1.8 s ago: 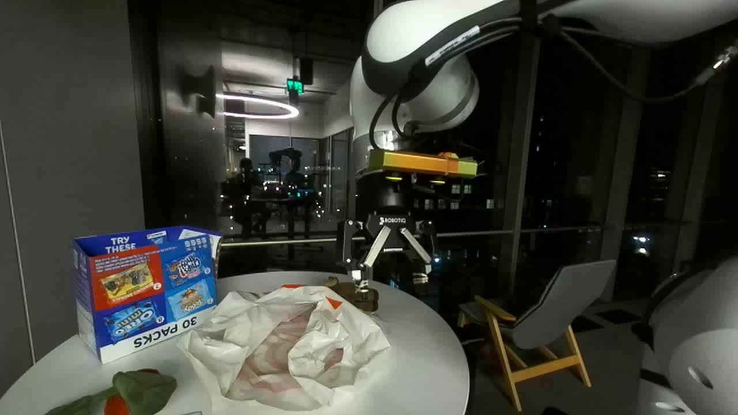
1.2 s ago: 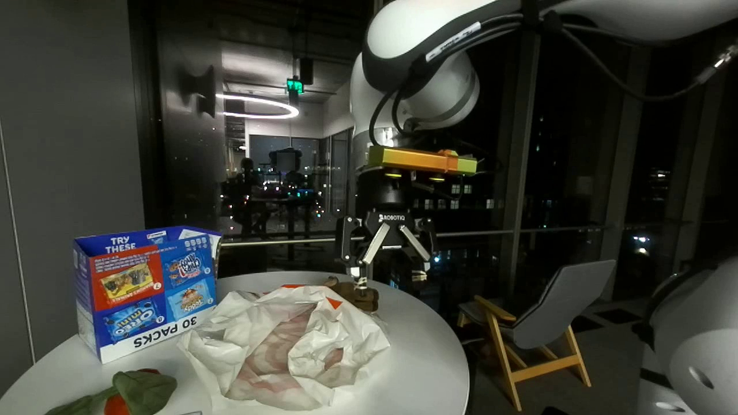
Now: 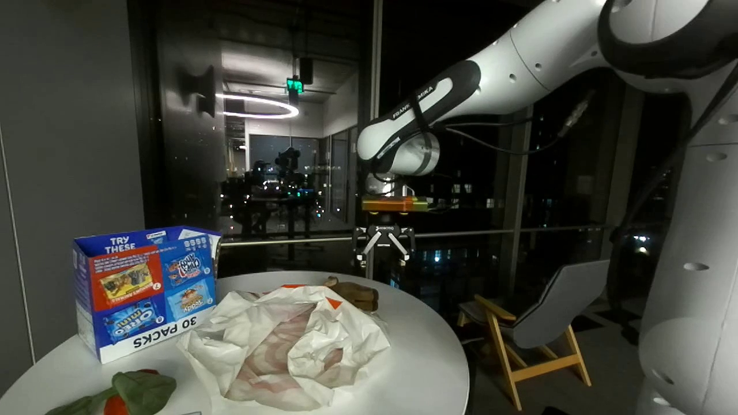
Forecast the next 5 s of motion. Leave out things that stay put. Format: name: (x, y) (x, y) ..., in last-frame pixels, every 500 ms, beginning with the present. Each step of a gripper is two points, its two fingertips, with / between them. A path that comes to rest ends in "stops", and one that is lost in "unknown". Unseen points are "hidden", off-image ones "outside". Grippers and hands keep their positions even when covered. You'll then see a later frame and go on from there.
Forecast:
brown plush moose: (351, 296) (351, 296) (351, 296) (351, 296) (348, 294) (344, 283) (339, 250) (316, 284) (293, 317) (281, 344) (265, 354)
gripper: (401, 269)/(366, 270) (383, 277)/(351, 277) (369, 283)/(340, 284) (364, 294)/(336, 296) (354, 297)/(340, 297) (342, 283)/(337, 283) (344, 239)/(340, 239) (340, 238)/(334, 239) (306, 295)/(299, 296) (304, 349)/(298, 351) (290, 336)/(281, 336)

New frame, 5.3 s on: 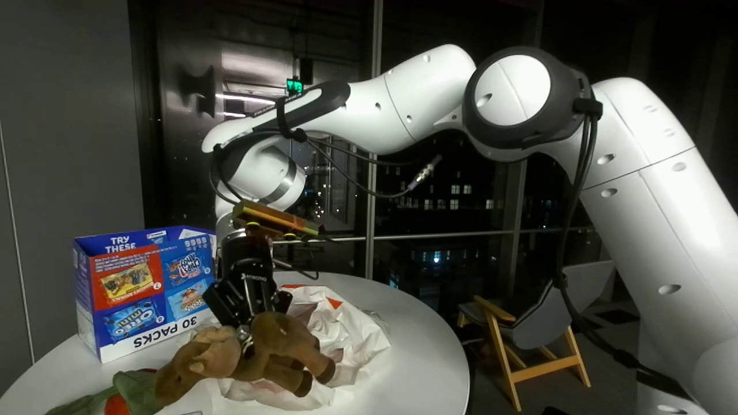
brown plush moose: (248, 357) (253, 364) (279, 333) (310, 311) (327, 293) (325, 301) (324, 309) (318, 317) (304, 323) stops
white plastic bag: (285, 347) (285, 346) (299, 336) (313, 328) stops
gripper: (267, 354)/(258, 355) (266, 365)/(258, 367) (286, 327)/(280, 330) (317, 307)/(311, 311) (341, 287)/(335, 291) (337, 306)/(331, 310) (333, 304)/(328, 308) (314, 314)/(310, 317) (303, 318)/(299, 320) (301, 312)/(297, 314) (308, 310)/(295, 316)

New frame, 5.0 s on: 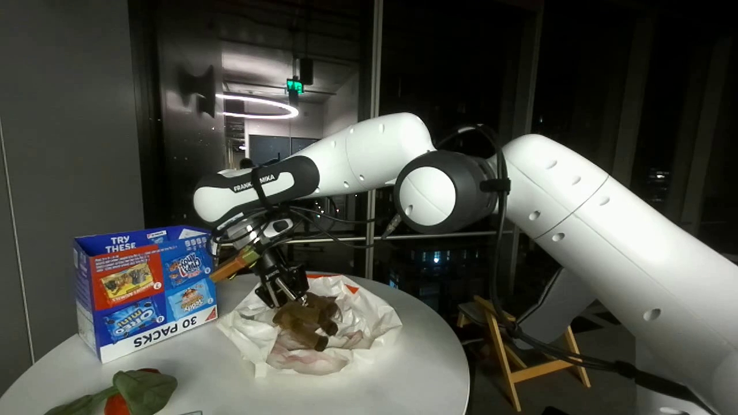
red plush radish with green leaves: (120, 399) (120, 399) (120, 399) (120, 399) (120, 399) (121, 399) (124, 398) (125, 399) (128, 399) (138, 387) (162, 350)
gripper: (308, 310)/(295, 316) (309, 311)/(294, 317) (304, 279)/(272, 287) (301, 291)/(257, 309) (298, 310)/(252, 333) (250, 358)/(195, 393) (182, 358)/(119, 403) (152, 359)/(96, 401) (146, 390)/outside (142, 398)/(129, 409) (177, 340)/(165, 348)

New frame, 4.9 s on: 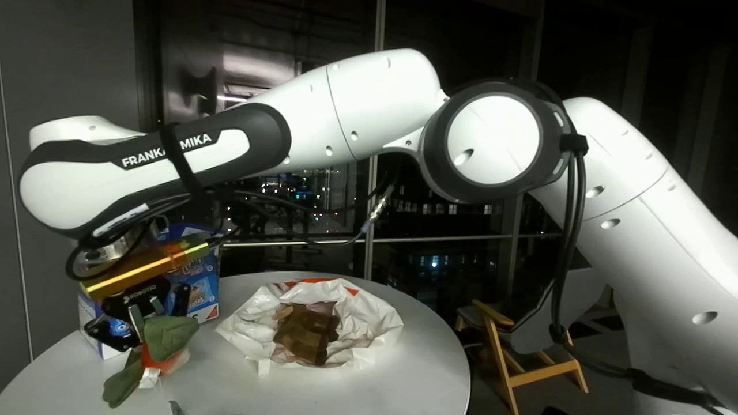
brown plush moose: (304, 332) (304, 332) (306, 332) (314, 328) (312, 321) (309, 316) stops
red plush radish with green leaves: (152, 355) (224, 315) (292, 318) (317, 325) (310, 328) (300, 332) (294, 338) stops
gripper: (169, 349)/(156, 356) (238, 309)/(228, 314) (309, 311)/(300, 314) (338, 319)/(330, 321) (330, 312)/(319, 314) (328, 308)/(300, 314) (315, 305)/(281, 314) (325, 309)/(292, 317) (355, 300)/(326, 303) (364, 301)/(335, 304) (361, 315)/(335, 315)

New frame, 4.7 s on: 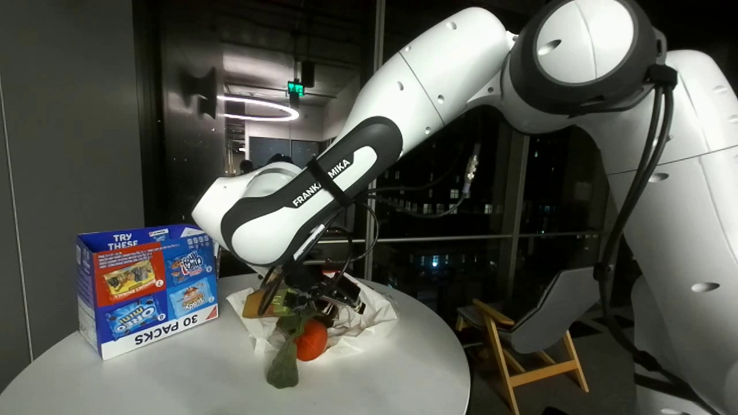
brown plush moose: (308, 314) (308, 314) (308, 314) (308, 314) (308, 314) (311, 319) (315, 327) (331, 338) (348, 349) (370, 348) (372, 357)
white plastic bag: (311, 316) (311, 316) (311, 316) (312, 316) (312, 316) (318, 319) (319, 325) (332, 333) (346, 341) (356, 352) (356, 354)
red plush radish with green leaves: (295, 344) (295, 344) (294, 346) (295, 346) (296, 347) (301, 348) (320, 340) (344, 332) (368, 324) (367, 387) (369, 386)
gripper: (362, 307)/(333, 309) (364, 321)/(339, 318) (352, 342)/(329, 335) (350, 347)/(332, 341) (341, 346)/(337, 344) (344, 350)/(343, 350) (361, 335)/(359, 335) (375, 316)/(374, 317) (400, 295)/(399, 297) (412, 287)/(400, 304) (403, 279)/(382, 316)

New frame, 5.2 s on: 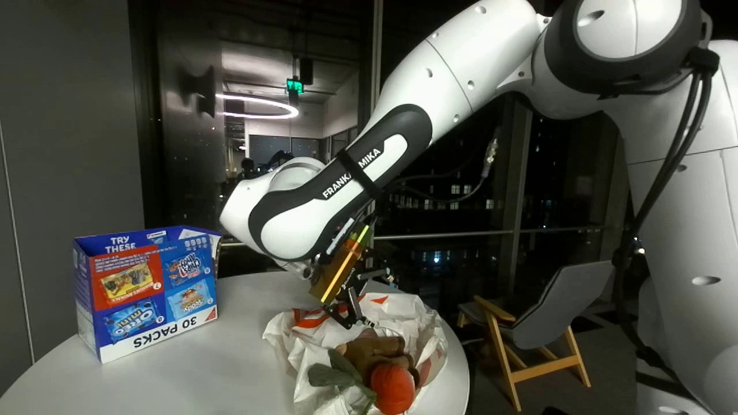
black rectangular block: hidden hidden hidden hidden hidden hidden hidden hidden hidden (211, 380) (272, 335)
gripper: (392, 282)/(372, 320) (384, 289)/(364, 329) (336, 310)/(314, 355) (287, 312)/(266, 360) (236, 349)/(221, 404) (185, 399)/outside outside outside outside (201, 388)/(218, 413) (274, 327)/(281, 351)

